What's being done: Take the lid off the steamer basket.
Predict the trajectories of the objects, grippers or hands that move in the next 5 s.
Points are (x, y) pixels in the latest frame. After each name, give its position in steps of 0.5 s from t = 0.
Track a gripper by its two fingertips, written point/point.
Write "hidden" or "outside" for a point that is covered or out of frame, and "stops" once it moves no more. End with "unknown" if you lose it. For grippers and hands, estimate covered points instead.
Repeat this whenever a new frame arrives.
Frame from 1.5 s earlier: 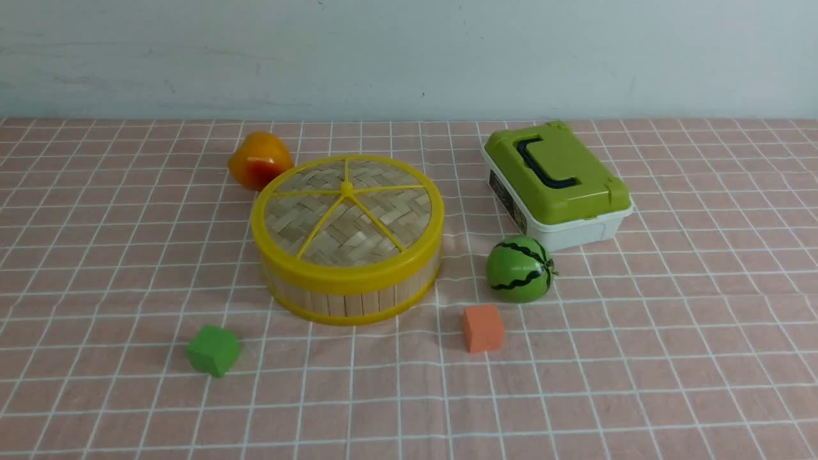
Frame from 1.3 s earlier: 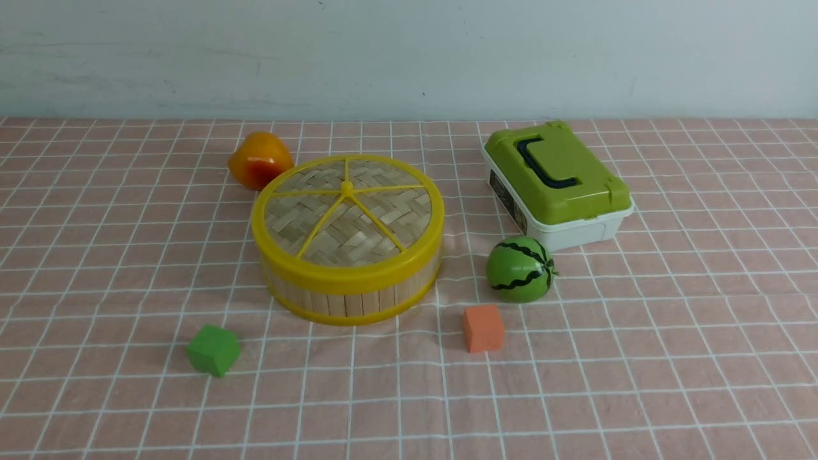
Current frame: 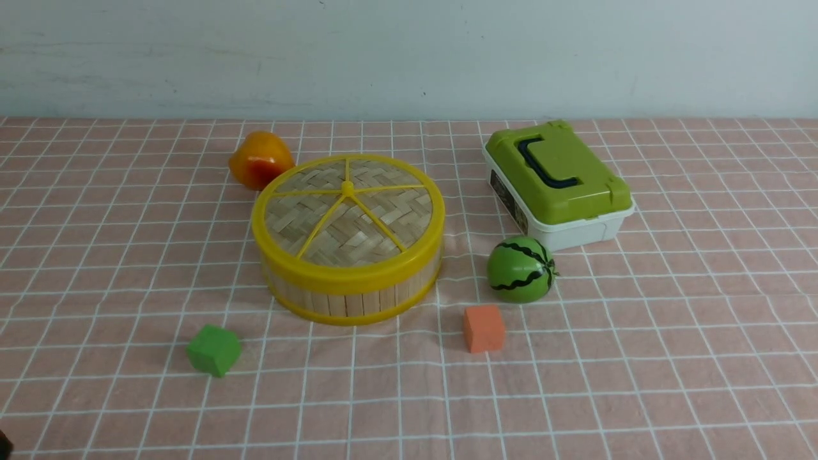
yellow-rimmed woven steamer lid: (349, 220) (349, 220) (349, 220) (349, 220) (349, 220) (349, 220) (349, 220) (349, 220) (349, 220) (349, 220) (270, 214)
robot's left gripper: outside/(4, 446) outside outside (163, 71)/(163, 71) (325, 153)/(325, 153) (345, 165)/(379, 172) (348, 174)/(380, 181) (348, 174)/(372, 178) (352, 176)/(376, 180) (354, 186)/(364, 189) (337, 101)/(349, 103)

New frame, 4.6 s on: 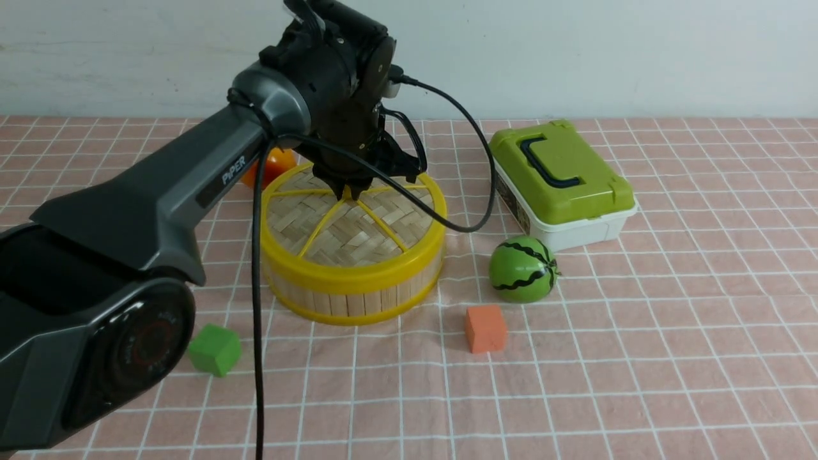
yellow-rimmed woven steamer lid: (349, 220) (250, 212) (151, 205) (154, 229) (176, 256) stops
robot's left gripper: (354, 186)/(364, 188) (298, 33)/(311, 36) (118, 136)/(131, 136) (167, 224)/(178, 223) (172, 164)/(200, 159) outside outside outside outside outside outside

